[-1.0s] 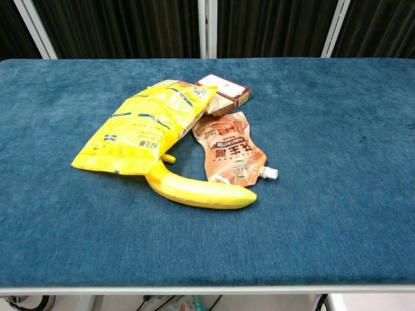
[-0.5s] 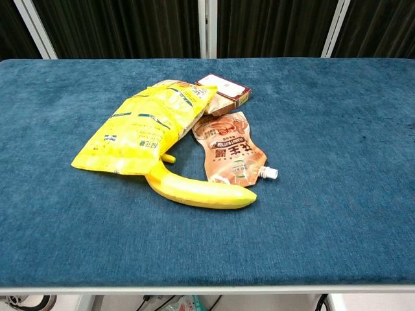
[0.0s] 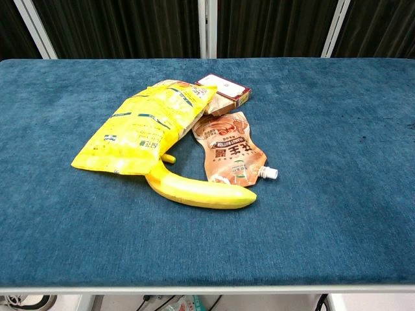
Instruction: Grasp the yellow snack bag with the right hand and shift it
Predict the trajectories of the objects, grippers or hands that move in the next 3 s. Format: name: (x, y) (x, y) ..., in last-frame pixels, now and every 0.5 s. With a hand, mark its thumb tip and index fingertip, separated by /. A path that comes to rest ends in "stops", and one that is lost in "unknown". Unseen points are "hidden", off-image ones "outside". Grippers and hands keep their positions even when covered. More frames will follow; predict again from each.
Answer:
yellow snack bag: (144, 129) (144, 129) (144, 129) (143, 128) (137, 123) (130, 96) (126, 65)
five-fingered robot hand: outside (251, 108)/(207, 30) (187, 143)/(136, 79) (174, 146)/(126, 92) (162, 142)/(125, 98) (160, 110)/(131, 71) (164, 80)/(132, 35)

